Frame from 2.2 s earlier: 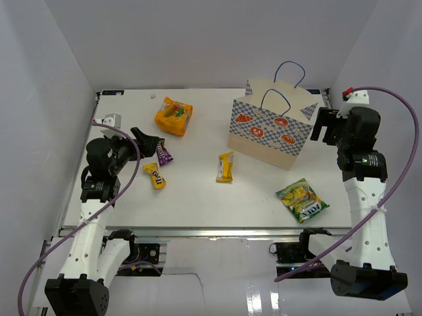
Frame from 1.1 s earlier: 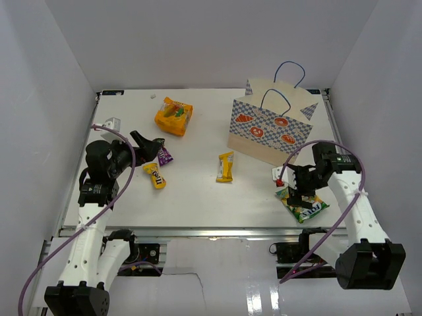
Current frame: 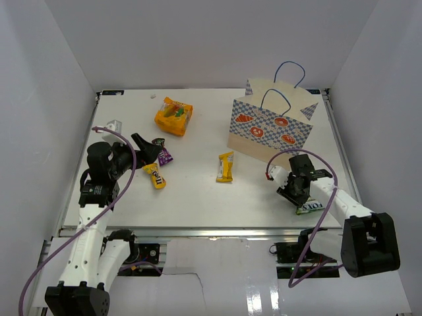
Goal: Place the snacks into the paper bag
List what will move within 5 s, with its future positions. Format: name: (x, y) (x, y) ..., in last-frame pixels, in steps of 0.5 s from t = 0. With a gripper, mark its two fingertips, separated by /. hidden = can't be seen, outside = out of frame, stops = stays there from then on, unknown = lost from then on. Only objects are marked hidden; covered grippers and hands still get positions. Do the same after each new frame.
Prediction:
green candy bag: (303, 199) (289, 196) (269, 157) (273, 70) (286, 79) hidden hidden hidden hidden hidden hidden
yellow snack bar: (226, 167) (226, 167) (226, 167) (226, 167) (226, 167) (226, 167) (226, 167) (224, 166) (221, 158) (227, 105) (245, 61)
robot's left gripper: (144, 151)/(161, 147) (145, 152)/(161, 147) (146, 151)/(162, 147) (146, 151)/(162, 146) (146, 151)/(162, 146) (178, 157)/(192, 152) (211, 170)/(230, 167) (214, 165)/(231, 167) (215, 168)/(219, 169) (211, 110)/(215, 112) (247, 64)/(250, 66)
robot's right gripper: (295, 204)/(299, 198) (280, 202)/(281, 201) (261, 163)/(261, 161) (273, 60)/(274, 58) (283, 76)/(283, 75) (280, 90)/(288, 82) (301, 101)/(319, 86) (294, 138)/(310, 126) (292, 139)/(308, 126) (292, 139)/(307, 126) (290, 145)/(305, 131)

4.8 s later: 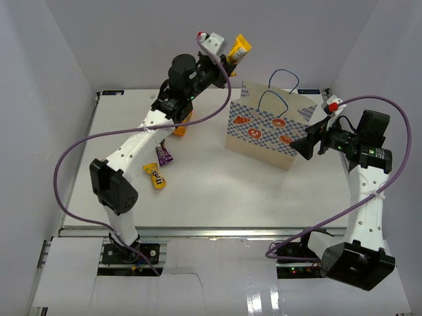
yellow snack bar: (237, 55) (261, 71) (268, 81) hidden hidden hidden hidden hidden hidden hidden hidden
yellow M&M's packet: (155, 176) (155, 176) (155, 176) (155, 176) (155, 176) (155, 176) (155, 176) (156, 175) (173, 163) (229, 92) (288, 71)
robot's left gripper: (232, 62)/(236, 64) (259, 78)/(262, 81) (263, 87)/(268, 91) (259, 83)/(271, 92) (202, 90)/(223, 102) (152, 114)/(174, 119) (156, 129)/(175, 131) (149, 133)/(168, 135) (151, 133)/(171, 137) (153, 125)/(174, 128) (172, 133)/(193, 134)
robot's right gripper: (290, 143)/(305, 129) (289, 147)/(304, 133) (289, 147)/(303, 134) (286, 150)/(299, 135) (249, 175)/(251, 155) (187, 175)/(197, 161) (151, 179)/(165, 170) (154, 178)/(162, 173) (172, 171)/(173, 168) (233, 95)/(234, 91) (290, 86)/(292, 83)

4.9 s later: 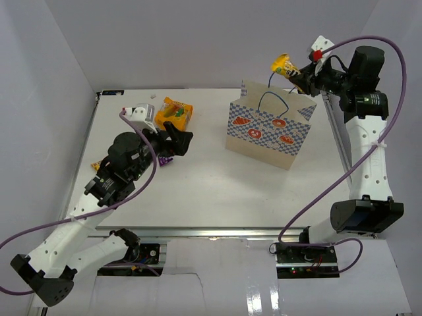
orange snack bag: (174, 117) (174, 117) (174, 117) (174, 117) (174, 117) (175, 117) (176, 117) (175, 112) (183, 91) (212, 65) (247, 68)
robot's left gripper: (170, 131)/(191, 133) (176, 139)/(196, 138) (165, 144)/(183, 136) (161, 133)/(178, 125) (162, 134)/(173, 119) (167, 135)/(175, 121) (170, 126)/(170, 126) (168, 117)/(168, 117) (167, 95)/(167, 95) (206, 71)/(206, 71) (243, 75)/(243, 75)
robot's right gripper: (289, 78)/(292, 74) (285, 105)/(293, 94) (294, 106)/(308, 89) (289, 139)/(303, 123) (287, 144)/(301, 128) (287, 144)/(301, 128) (287, 145)/(300, 129) (286, 146)/(300, 130) (286, 146)/(299, 129) (287, 144)/(300, 127) (289, 141)/(303, 124)

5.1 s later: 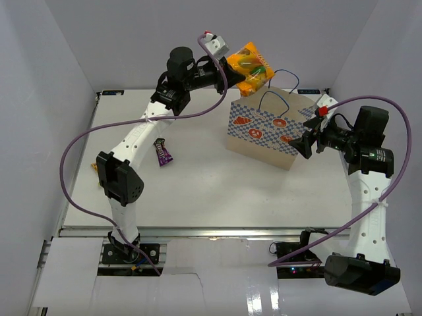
orange snack bag: (251, 68) (254, 76) (253, 80) (254, 80) (255, 81) (258, 82) (261, 86) (265, 111) hidden hidden hidden
robot's left gripper: (244, 76)/(244, 76) (248, 84)/(248, 84) (247, 90)/(247, 90) (247, 90)/(247, 90) (248, 90)/(248, 90) (251, 88)/(251, 88) (254, 95)/(254, 95) (258, 86)/(258, 96) (243, 63)/(250, 81) (170, 95)/(193, 110) (143, 128)/(162, 130)
robot's right gripper: (289, 141)/(303, 124) (289, 138)/(304, 121) (289, 133)/(304, 116) (288, 131)/(303, 114) (288, 131)/(303, 114) (288, 132)/(302, 115) (288, 132)/(303, 115) (287, 133)/(302, 116) (280, 137)/(291, 118) (216, 172)/(220, 154) (162, 159)/(178, 150)

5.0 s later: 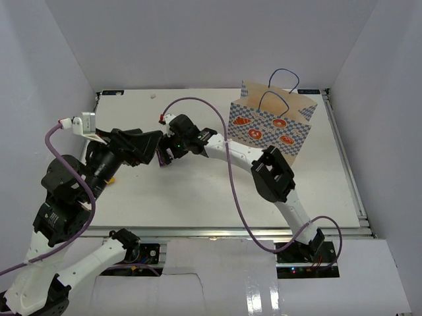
purple M&M's packet: (162, 152) (162, 153) (170, 152) (200, 130) (291, 74) (291, 95) (287, 119) hidden hidden hidden hidden
yellow M&M's packet: (103, 172) hidden hidden (103, 172) (103, 172) (103, 172) hidden (103, 172) (107, 171) (134, 143) (184, 93)
robot's left gripper: (143, 128)/(162, 130) (148, 142)/(168, 140) (143, 149)/(163, 144) (134, 156)/(154, 149) (149, 155)/(172, 152) (151, 160)/(173, 158) (148, 150)/(171, 144) (102, 165)/(118, 150) (101, 176)/(113, 167) (112, 168)/(114, 166) (179, 102)/(181, 102)
robot's right gripper: (162, 159)/(178, 150) (156, 156)/(170, 149) (170, 157)/(172, 156) (196, 134)/(196, 132) (292, 77)/(295, 75) (294, 98)/(296, 95) (288, 109)/(300, 94) (295, 138)/(309, 124) (297, 139)/(311, 126) (298, 136)/(311, 123) (296, 136)/(308, 122)

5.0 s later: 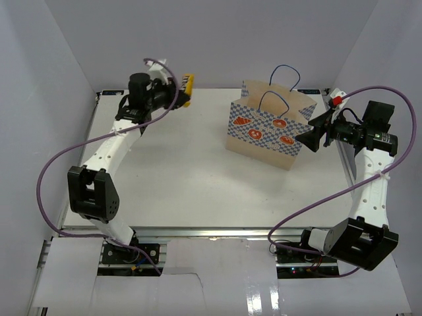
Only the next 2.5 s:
yellow M&M's packet: (187, 90) (240, 93) (269, 116) (260, 111) stops
robot's left gripper: (187, 97)/(189, 97) (249, 82)/(251, 85) (260, 85)/(270, 100) (218, 79)/(238, 95) (167, 134)/(189, 141) unknown
robot's right gripper: (296, 136)/(308, 122) (296, 137)/(310, 122) (297, 137)/(310, 123) (307, 130)/(328, 121) (324, 130)/(350, 128) unknown

